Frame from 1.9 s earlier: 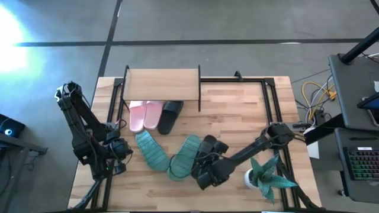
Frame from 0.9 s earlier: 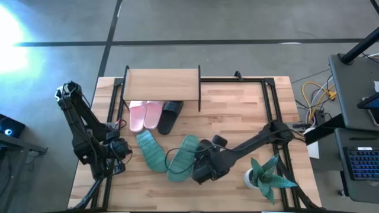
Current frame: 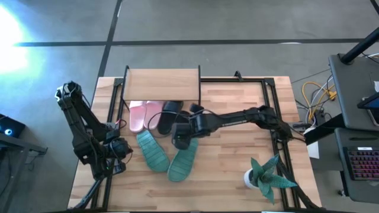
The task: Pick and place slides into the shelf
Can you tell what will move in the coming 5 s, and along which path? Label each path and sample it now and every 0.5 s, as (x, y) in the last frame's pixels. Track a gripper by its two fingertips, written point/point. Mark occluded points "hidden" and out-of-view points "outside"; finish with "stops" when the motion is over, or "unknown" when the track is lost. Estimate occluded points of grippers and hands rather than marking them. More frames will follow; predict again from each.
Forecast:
black slide sandal: (184, 128) (185, 123) (187, 118) (187, 117) (188, 116) (188, 116) (188, 115) (188, 114) (188, 114) (189, 110) (189, 106)
robot's right gripper: (186, 119)/(186, 119) (188, 116)/(188, 116) (189, 107)/(189, 107) (189, 108)/(190, 107) (183, 115)/(185, 109) (185, 139)/(186, 139) (185, 138)/(185, 137) (187, 124)/(187, 124) (186, 139)/(186, 139) (190, 126)/(190, 125) (177, 131)/(177, 131)

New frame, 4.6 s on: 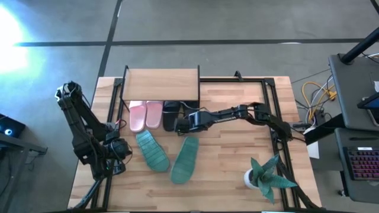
robot's left gripper: (131, 154)/(131, 154) (131, 154)/(131, 154) (131, 154)/(131, 154) (131, 154)/(131, 154) (132, 156)/(132, 156) (138, 141)/(138, 141) (150, 131)/(150, 131) (156, 132)/(156, 132) (155, 128)/(155, 128) (160, 124)/(160, 124) (137, 132)/(137, 132)
robot's right gripper: (190, 124)/(191, 124) (174, 132)/(174, 132) (167, 126)/(167, 126) (163, 131)/(163, 131) (156, 131)/(156, 131) (173, 134)/(173, 134) (192, 129)/(192, 129) (196, 122)/(196, 122) (197, 114)/(197, 114) stops

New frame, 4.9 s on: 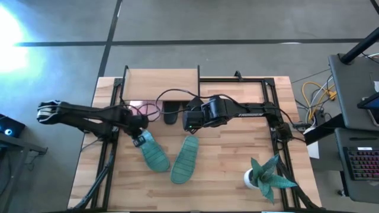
pink slide sandal: (137, 113) (138, 112) (139, 106) (139, 102) stops
robot's left gripper: (141, 134)/(141, 134) (134, 135)/(134, 135) (138, 121)/(138, 121) (141, 122)/(141, 122) (150, 122)/(150, 122) (154, 116)/(154, 116) (167, 120)/(167, 120) (167, 111)/(167, 111) (171, 115)/(171, 115) (188, 123)/(188, 123) (194, 118)/(194, 118)

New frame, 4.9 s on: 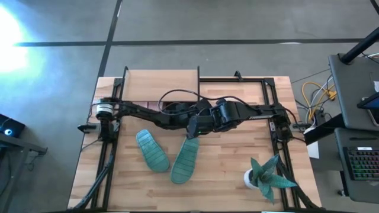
robot's left gripper: (195, 118)/(195, 118) (194, 110)/(194, 110) (185, 129)/(185, 129) (162, 146)/(162, 146) (155, 158)/(155, 158) (147, 160)/(147, 160) stops
robot's right gripper: (201, 115)/(201, 115) (201, 116)/(201, 116) (202, 123)/(202, 123) (217, 149)/(217, 149) (197, 168)/(197, 167) (197, 171)/(201, 170) (190, 174)/(197, 174) (186, 171)/(192, 171) (182, 169)/(187, 170) stops

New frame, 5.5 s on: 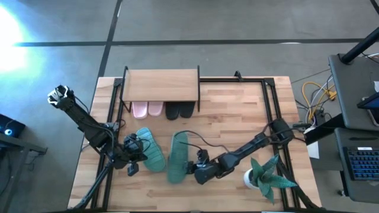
green slide sandal: (178, 157) (177, 159) (177, 159) (178, 159) (177, 160) (176, 158) (181, 155) (190, 152) (199, 148) (199, 150) (199, 152)
robot's left gripper: (147, 159)/(147, 159) (147, 159)/(147, 159) (147, 158)/(147, 158) (147, 158)/(147, 158) (147, 159)/(147, 159) (147, 159)/(147, 159) (147, 159)/(147, 159) (147, 158)/(147, 158) (147, 158)/(147, 158) (147, 158)/(147, 158) (157, 154)/(157, 154)
robot's right gripper: (184, 166)/(188, 166) (193, 154)/(200, 153) (190, 165)/(197, 163) (186, 171)/(193, 168) (186, 170)/(192, 168) (187, 170)/(188, 169) (193, 154)/(193, 153) (209, 145)/(209, 144) (218, 160)/(217, 156) (219, 179)/(221, 171) (198, 176)/(203, 172)

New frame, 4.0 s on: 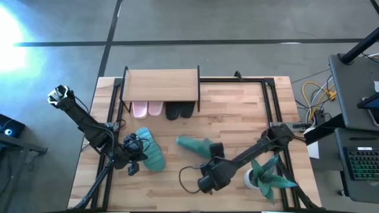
green slide sandal: (199, 148) (199, 150) (199, 152) (199, 154) (199, 154) (199, 155) (199, 155) (199, 157) (200, 157) (189, 140) (176, 118)
robot's left gripper: (147, 158)/(147, 158) (147, 158)/(147, 158) (157, 154)/(157, 154) (161, 148)/(161, 148) (182, 157)/(182, 157) (195, 154)/(196, 157) (199, 151)/(201, 155) (203, 154)/(205, 157) (204, 155)/(204, 155) (201, 153)/(202, 153) (178, 117)/(178, 117)
robot's right gripper: (218, 160)/(217, 156) (219, 179)/(221, 171) (198, 176)/(203, 172) (196, 160)/(200, 158) (203, 141)/(207, 139) (209, 135)/(216, 132) (211, 133)/(218, 130) (211, 132)/(218, 129) (211, 132)/(218, 129) (213, 128)/(220, 126) (220, 117)/(227, 115)

